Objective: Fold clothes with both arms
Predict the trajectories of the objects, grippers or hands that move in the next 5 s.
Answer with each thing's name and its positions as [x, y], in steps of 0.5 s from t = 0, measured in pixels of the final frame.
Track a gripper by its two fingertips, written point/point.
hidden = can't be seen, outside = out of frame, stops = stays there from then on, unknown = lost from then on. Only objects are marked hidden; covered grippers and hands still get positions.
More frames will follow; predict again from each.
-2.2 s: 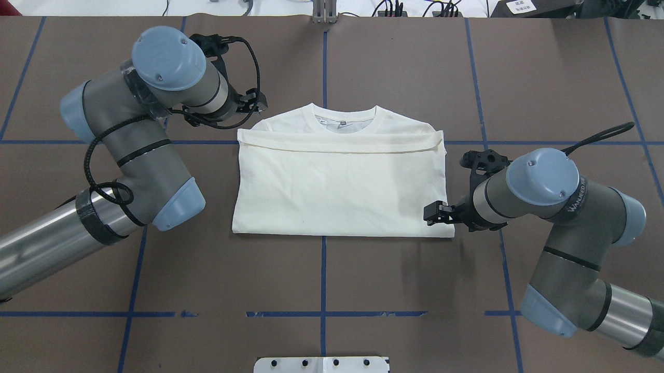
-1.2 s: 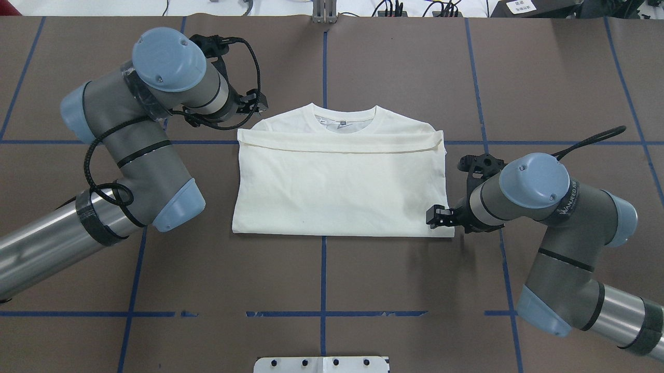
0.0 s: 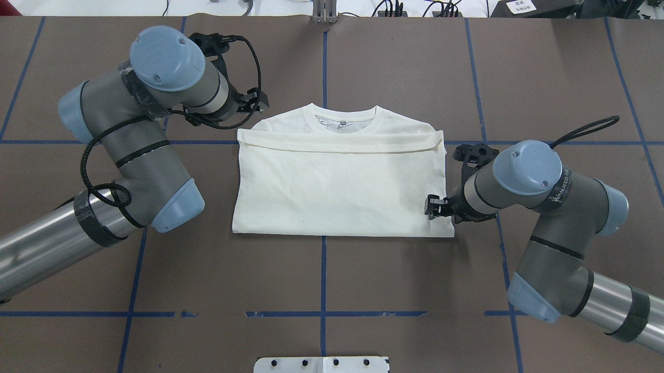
cream white T-shirt: [342, 175] [342, 175] [342, 175] [342, 175] [360, 196] [394, 236] [413, 258] stops
robot's left gripper: [218, 121]/[258, 112] [217, 121]/[256, 112] [216, 123]/[255, 114] [216, 123]/[256, 114] [217, 122]/[257, 113] [223, 128]/[263, 118] [242, 180]/[281, 168] [266, 261]/[300, 245] [274, 275]/[299, 262] [277, 270]/[292, 262] [280, 258]/[280, 257]
robot's right gripper: [431, 216]/[455, 219] [438, 219]/[461, 223] [433, 224]/[455, 227] [444, 227]/[445, 227] [461, 270]/[461, 270] [494, 362]/[495, 362] [476, 334]/[507, 333] [463, 243]/[506, 251] [459, 223]/[501, 232] stops

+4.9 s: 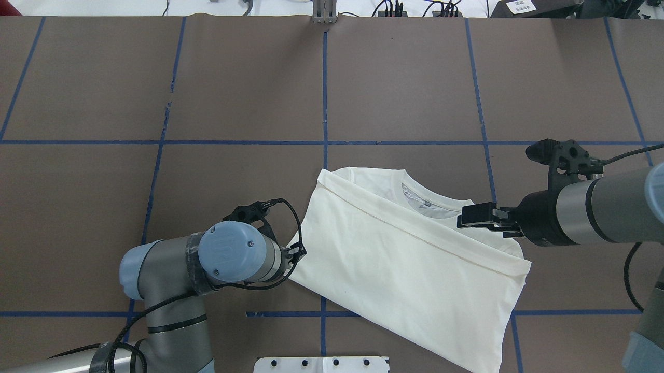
cream white T-shirt: [413, 258] [391, 247] [358, 223] [333, 195] [329, 184] stops
robot's left gripper: [281, 260]/[281, 259] [264, 213]/[265, 213] [257, 138]/[258, 138] [268, 97]/[268, 97] [272, 89]/[272, 88] [264, 86]/[280, 79] [229, 98]/[266, 90] [202, 113]/[243, 106] [196, 123]/[238, 116] [200, 131]/[242, 124] [202, 133]/[243, 126]
robot's right gripper: [459, 222]/[501, 231] [461, 222]/[503, 231] [461, 222]/[503, 231] [461, 223]/[503, 232] [460, 223]/[502, 232] [456, 230]/[497, 238] [416, 227]/[458, 232] [365, 230]/[407, 229] [347, 249]/[387, 246] [349, 258]/[389, 254] [353, 260]/[392, 256]

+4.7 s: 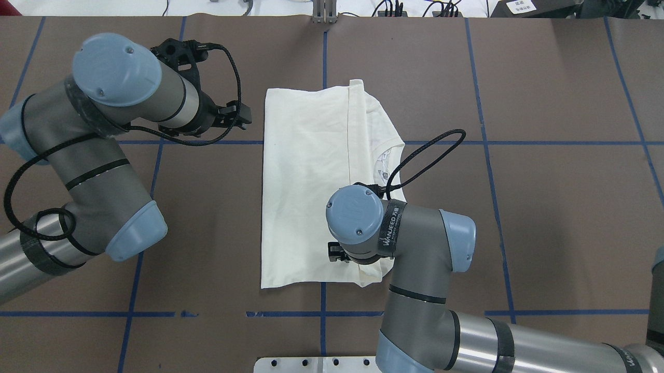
robot's left gripper: [201, 131]/[243, 125] [202, 133]/[244, 127] [203, 134]/[245, 127] [204, 134]/[246, 128] [206, 137]/[248, 130] [211, 140]/[253, 134] [215, 146]/[256, 138] stops
robot's right gripper: [350, 259]/[390, 255] [354, 260]/[394, 256] [358, 261]/[398, 258] [364, 263]/[403, 259] [371, 256]/[410, 252] [390, 251]/[429, 246] [391, 242]/[432, 235] [350, 228]/[389, 220] [353, 229]/[391, 222] [360, 233]/[398, 226] [368, 228]/[405, 222]

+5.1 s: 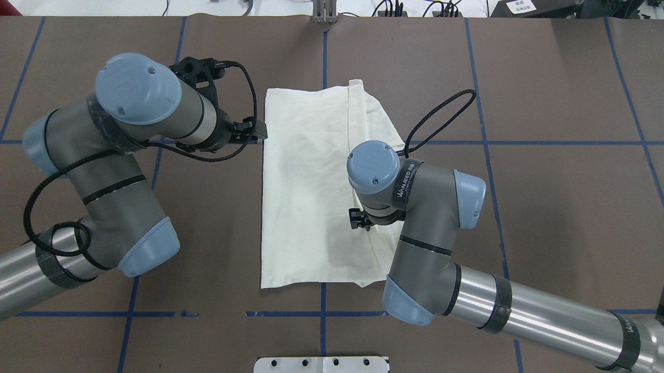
robot's left gripper: [216, 147]/[258, 140] [223, 151]/[264, 143] [226, 154]/[268, 146] [254, 212]/[292, 198] [263, 268]/[296, 248] [256, 278]/[288, 258] [258, 289]/[286, 272] [255, 289]/[280, 275] [263, 286]/[275, 278] [268, 282]/[269, 282] [269, 284]/[271, 283]
robot's right gripper: [369, 227]/[407, 221] [396, 218]/[433, 211] [413, 203]/[453, 194] [394, 192]/[438, 185] [386, 192]/[431, 187] [383, 192]/[428, 189] [383, 192]/[428, 188] [383, 192]/[428, 188] [386, 193]/[431, 189] [389, 194]/[434, 191] [380, 210]/[426, 214]

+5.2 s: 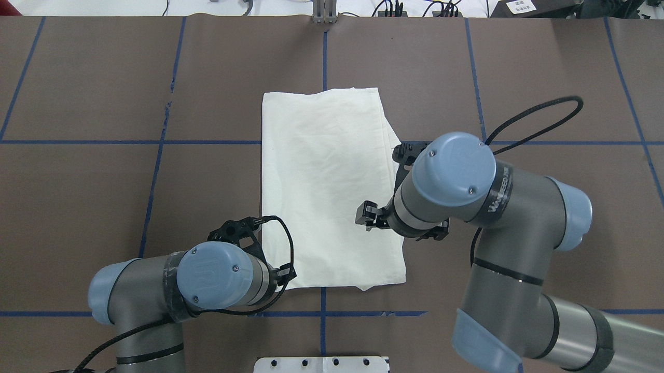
cream white T-shirt: [331, 191] [331, 191] [331, 191] [331, 191] [331, 191] [331, 191] [331, 192] [330, 194] [324, 221] [319, 219] [319, 191]
robot's left gripper: [271, 284]/[273, 283] [274, 284]/[275, 284] [276, 284]/[277, 284] [277, 284]/[278, 283] [277, 284]/[278, 283] [277, 283]/[278, 282] [277, 283]/[279, 282] [277, 287]/[278, 287] [276, 327]/[277, 326] [272, 305]/[274, 305] [255, 204]/[256, 203]
robot's right gripper: [371, 226]/[415, 235] [364, 255]/[402, 271] [367, 258]/[404, 275] [370, 260]/[406, 277] [370, 261]/[405, 278] [377, 264]/[397, 273] [383, 263]/[384, 264] [382, 261]/[383, 262] [387, 287]/[389, 288] [376, 258]/[378, 259] [362, 165]/[364, 166]

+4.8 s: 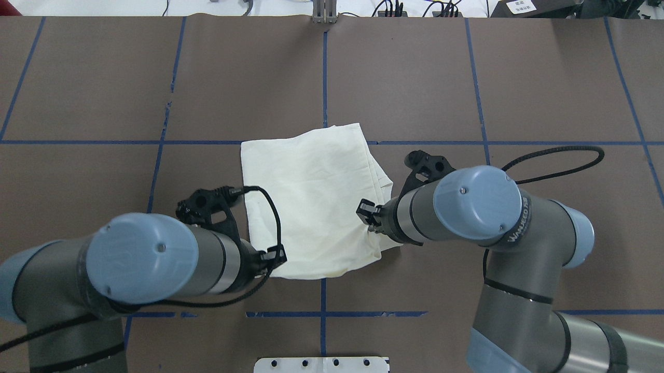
cream white T-shirt: [316, 204] [324, 171] [320, 163] [315, 156] stops
robot's left gripper: [258, 239]/[260, 238] [262, 167]/[263, 167] [262, 134]/[263, 134] [251, 127]/[252, 126] [230, 126]/[252, 117] [227, 127]/[263, 114] [177, 129]/[214, 121] [24, 96]/[68, 105] outside outside outside
robot's right gripper: [369, 200]/[371, 201] [354, 132]/[355, 133] [350, 122]/[351, 123] [353, 106]/[354, 107] [350, 80]/[372, 96] [366, 76]/[398, 96] [458, 80]/[496, 87] [580, 91]/[620, 89] outside outside outside

